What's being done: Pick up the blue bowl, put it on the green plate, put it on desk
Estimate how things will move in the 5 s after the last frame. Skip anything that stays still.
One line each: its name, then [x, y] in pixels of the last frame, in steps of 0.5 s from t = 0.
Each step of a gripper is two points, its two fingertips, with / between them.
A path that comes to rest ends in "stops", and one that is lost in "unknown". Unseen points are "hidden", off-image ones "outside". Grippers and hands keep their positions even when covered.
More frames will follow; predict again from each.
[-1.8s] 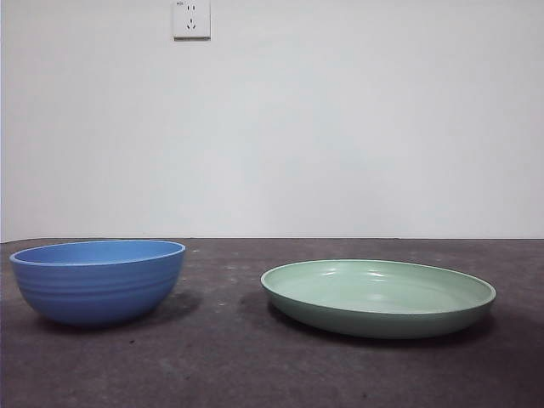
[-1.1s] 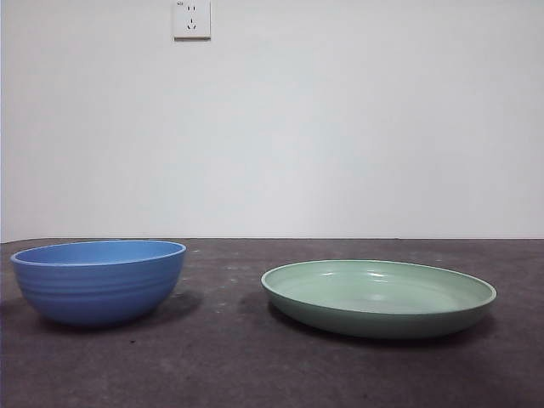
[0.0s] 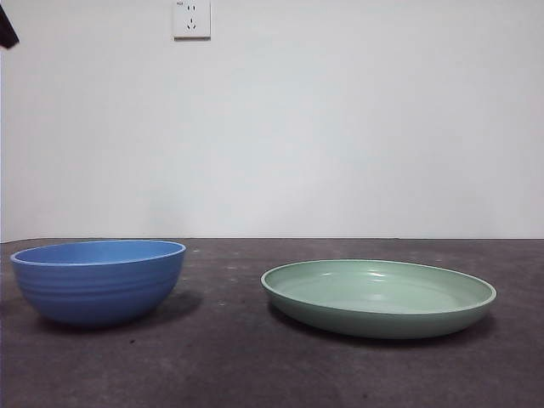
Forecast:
blue bowl: [98, 282] [98, 282] [98, 282] [98, 282] [98, 282] [98, 282] [97, 282] [94, 272] [159, 199] [288, 175] [357, 249]
left gripper: [0, 68]/[14, 44] [0, 72]/[30, 41] [0, 73]/[48, 37] [0, 87]/[65, 49] [0, 181]/[60, 146] [4, 248]/[77, 213] [14, 285]/[69, 261] [27, 267]/[37, 264] [95, 197]/[104, 194] [225, 177]/[233, 174] [293, 239]/[301, 237]
right gripper: outside outside [527, 21]/[542, 52] [535, 33]/[542, 72] stops

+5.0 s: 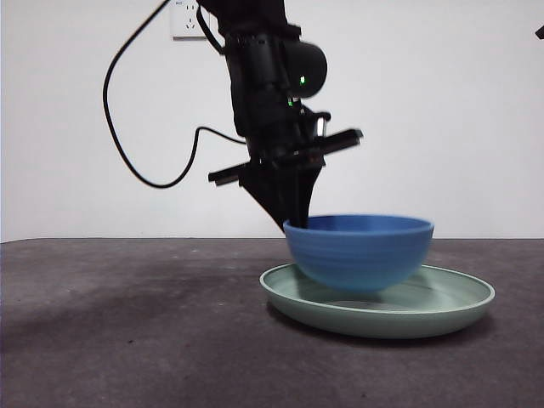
blue bowl: [359, 252] [375, 271] [375, 271] [375, 271] [375, 271] [375, 271] [375, 271] [375, 271] [375, 271] [375, 271] [356, 263]
green plate: [378, 298] [378, 298] [378, 298] [378, 298] [378, 298] [378, 298] [378, 298] [378, 298] [378, 298] [378, 298] [362, 294]
left gripper: [295, 242]/[303, 241] [305, 260]/[314, 257] [274, 223]/[353, 201] outside outside outside outside outside outside outside outside
right gripper: [537, 36]/[542, 75] [537, 36]/[542, 75] [537, 36]/[542, 75] [533, 35]/[542, 74] [531, 34]/[542, 74] [525, 26]/[542, 63] [519, 44]/[542, 70] [485, 205]/[542, 224] [469, 261]/[521, 274] [464, 300]/[497, 308] [448, 287]/[465, 287]

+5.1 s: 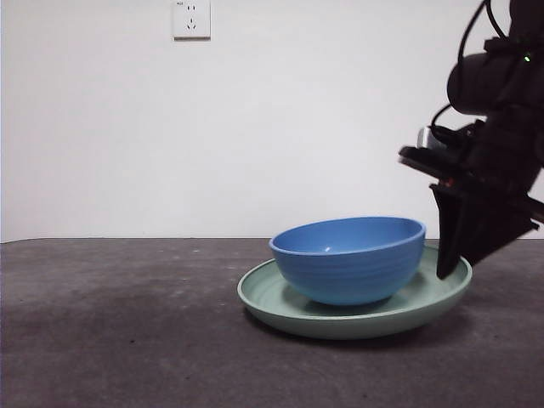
blue bowl: [348, 260] [272, 239] [236, 278] [247, 285] stops
green plate: [355, 292] [274, 272] [236, 315] [244, 322] stops
right gripper: [441, 278]/[455, 275] [372, 256]/[385, 254] [342, 296]/[356, 292] [342, 288]/[396, 300] [363, 182]/[445, 202] outside outside outside outside outside outside

